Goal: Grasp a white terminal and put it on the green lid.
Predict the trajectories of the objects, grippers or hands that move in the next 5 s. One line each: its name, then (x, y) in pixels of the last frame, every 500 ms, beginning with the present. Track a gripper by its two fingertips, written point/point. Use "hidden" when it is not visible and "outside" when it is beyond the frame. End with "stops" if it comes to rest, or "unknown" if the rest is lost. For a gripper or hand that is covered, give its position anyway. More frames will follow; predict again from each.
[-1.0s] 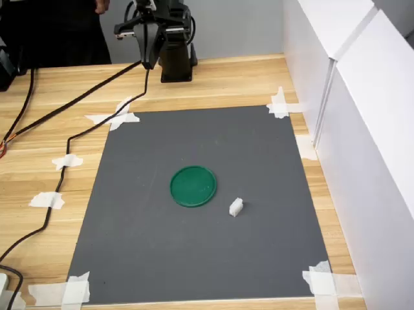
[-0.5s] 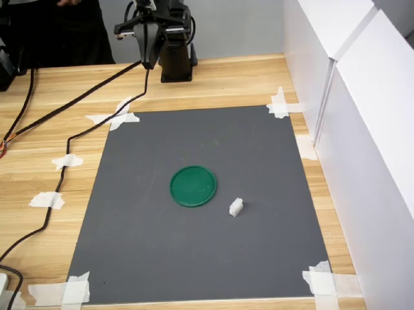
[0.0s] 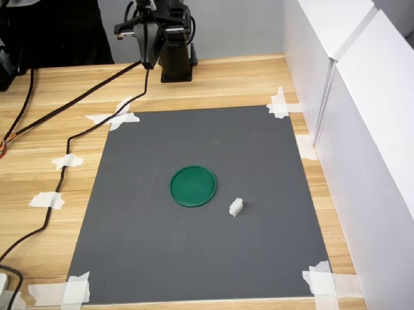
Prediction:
gripper: (150, 69)/(150, 69) (150, 69)/(150, 69) (151, 71)/(151, 71) (151, 64)/(151, 64) (145, 55)/(145, 55) (144, 64)/(144, 64) (158, 94)/(140, 97) (170, 134)/(137, 141) (243, 161)/(211, 173) (249, 180)/(219, 190) (251, 194)/(221, 205)

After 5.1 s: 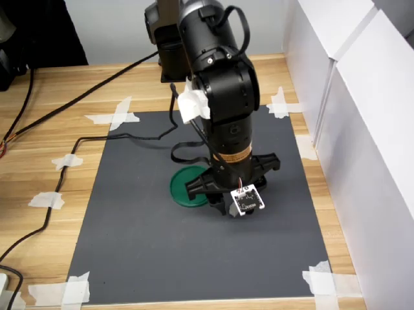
white terminal block: (236, 207) (236, 208) (235, 198) (209, 175) (195, 177) (193, 180) (193, 181) (194, 183) stops
gripper: (251, 198)/(221, 208) (248, 203)/(223, 212) (243, 200)/(227, 206) (217, 169)/(201, 175) (202, 174)/(186, 179) (201, 178)/(186, 183) (201, 178)/(186, 184) (207, 167)/(177, 180) (201, 104)/(171, 110) (150, 46)/(139, 46) (158, 63)/(149, 63)

